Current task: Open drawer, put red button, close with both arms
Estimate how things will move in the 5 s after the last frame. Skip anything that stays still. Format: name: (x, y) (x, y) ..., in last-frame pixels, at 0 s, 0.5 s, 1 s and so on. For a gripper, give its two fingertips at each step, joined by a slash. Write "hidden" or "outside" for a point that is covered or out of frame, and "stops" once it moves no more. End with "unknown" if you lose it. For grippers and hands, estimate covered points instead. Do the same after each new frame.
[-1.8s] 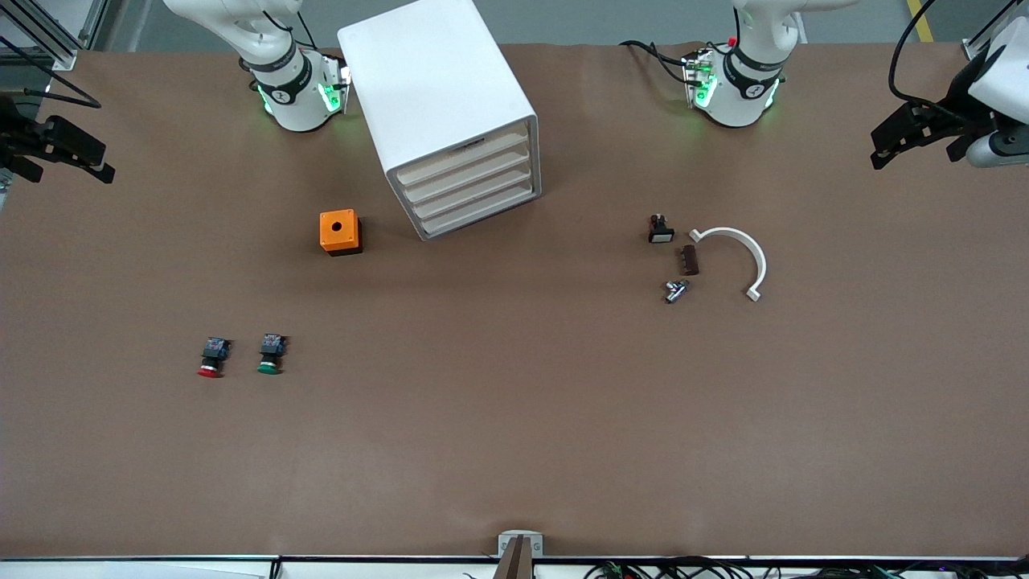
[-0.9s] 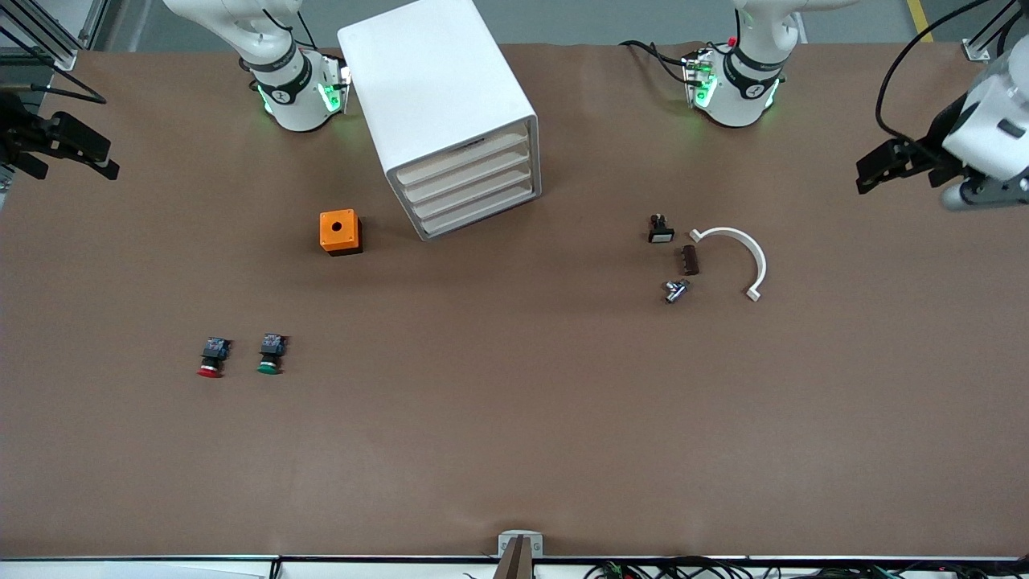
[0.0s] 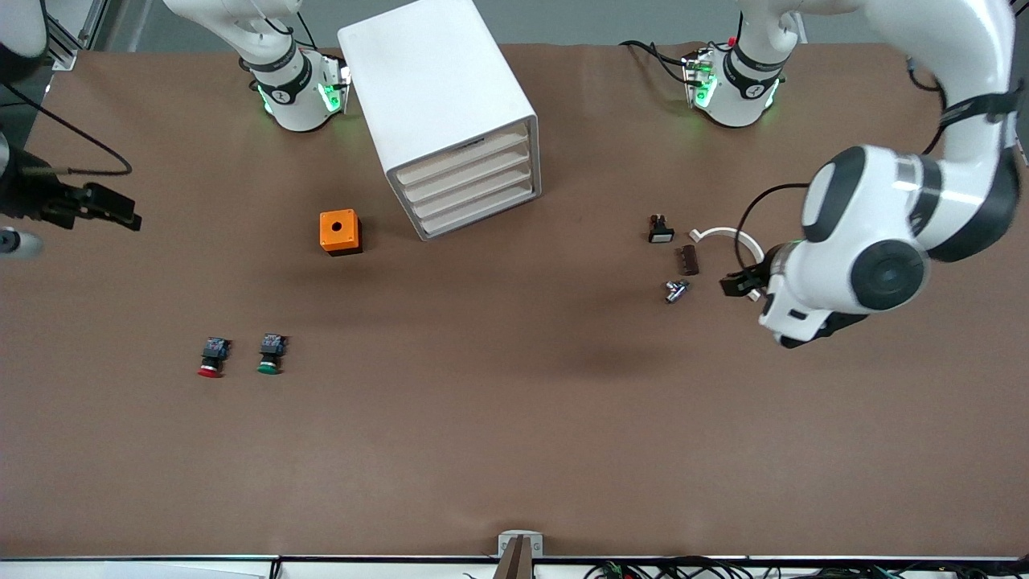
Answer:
red push button: (212, 357) (212, 357) (212, 357) (212, 357) (212, 357) (212, 357) (209, 354) (221, 338) (293, 299) (366, 260) (425, 232)
white drawer: (442, 109) (442, 109) (442, 109) (442, 109) (442, 109) (442, 109) (445, 115) (453, 134) (466, 161) (478, 188) (487, 207)
robot's left gripper: (734, 278)/(784, 256) (652, 281)/(689, 249) (588, 258)/(607, 217) (539, 239)/(542, 203) (504, 206)/(501, 183) (491, 185)/(488, 166) (486, 173)/(485, 168) (509, 216)/(508, 211) (531, 259)/(529, 247) (578, 311)/(569, 273) (659, 340)/(650, 292)
robot's right gripper: (75, 221)/(136, 222) (84, 269)/(139, 274) (118, 321)/(165, 329) (160, 344)/(199, 355) (185, 350)/(222, 361) (195, 348)/(231, 358) (211, 347)/(227, 352) (197, 329)/(214, 335) (241, 289)/(257, 301) (363, 237)/(375, 254) (445, 218)/(455, 234)

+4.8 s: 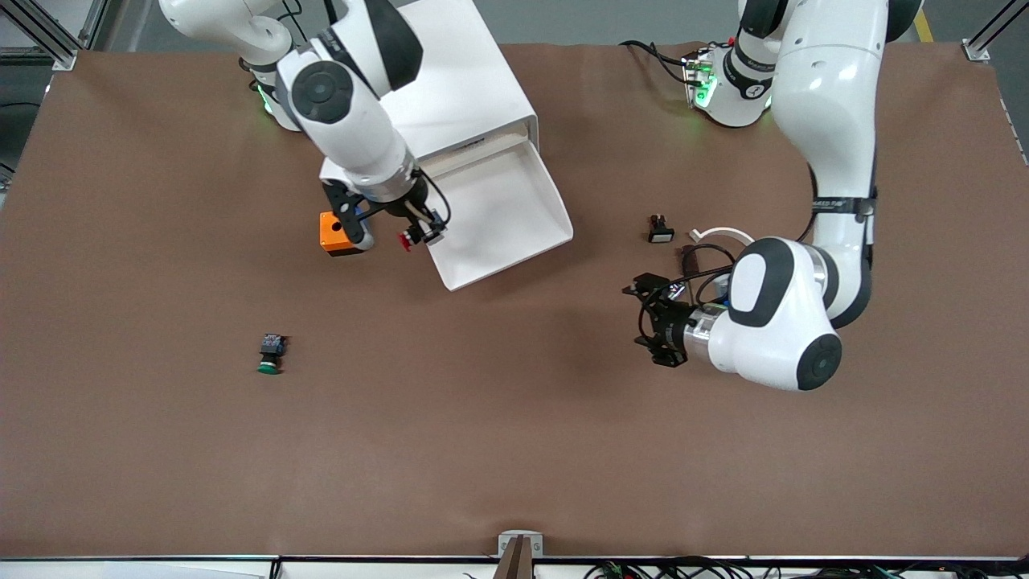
red push button: (416, 233) (446, 229) (476, 226) (488, 224) (496, 225) (497, 225) hidden hidden hidden hidden hidden
white drawer: (487, 207) (487, 207) (487, 207) (487, 207) (487, 207) (487, 207) (469, 167) (444, 114) stops
robot's left gripper: (636, 336)/(624, 291) (694, 345)/(701, 293) (669, 334)/(698, 292) (603, 321)/(646, 294) (536, 310)/(578, 291) (500, 284)/(542, 270) (468, 243)/(509, 229) (449, 205)/(487, 189) (457, 215)/(495, 196) (561, 305)/(600, 275) (681, 327)/(727, 299)
robot's right gripper: (426, 220)/(436, 237) (469, 215)/(478, 231) (486, 212)/(495, 227) (503, 212)/(512, 228) (476, 202)/(505, 236) (377, 231)/(426, 252) (222, 265)/(277, 272) (126, 278)/(183, 283) (71, 278)/(131, 284) (42, 258)/(105, 265) (64, 221)/(127, 227)

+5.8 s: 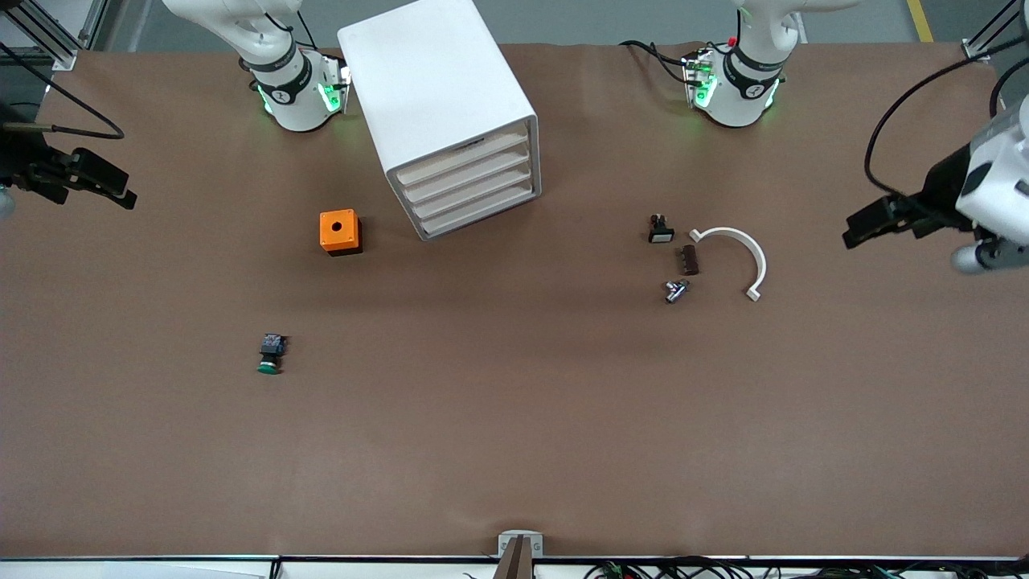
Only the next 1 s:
robot's left gripper: (848, 243)/(911, 233) (858, 162)/(924, 154) (857, 158)/(924, 149)

